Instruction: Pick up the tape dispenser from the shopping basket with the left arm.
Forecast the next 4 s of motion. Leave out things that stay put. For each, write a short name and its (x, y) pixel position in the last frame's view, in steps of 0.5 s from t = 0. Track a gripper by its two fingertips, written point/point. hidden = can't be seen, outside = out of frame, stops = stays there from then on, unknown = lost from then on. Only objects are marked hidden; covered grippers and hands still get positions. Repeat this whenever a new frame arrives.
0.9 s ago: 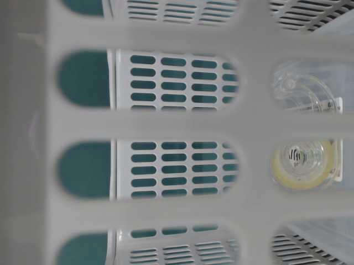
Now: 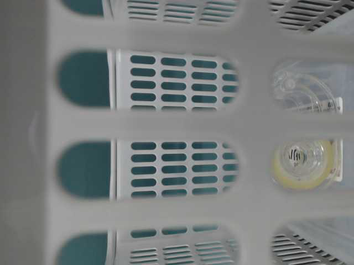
clear tape dispenser with yellow tape: (303, 131) (303, 131) (303, 131) (302, 133) (298, 138) hidden hidden hidden (44, 163)
black robot gripper: outside outside (184, 168)/(184, 175) (286, 159)/(271, 159) (320, 165)/(307, 161) outside outside outside outside

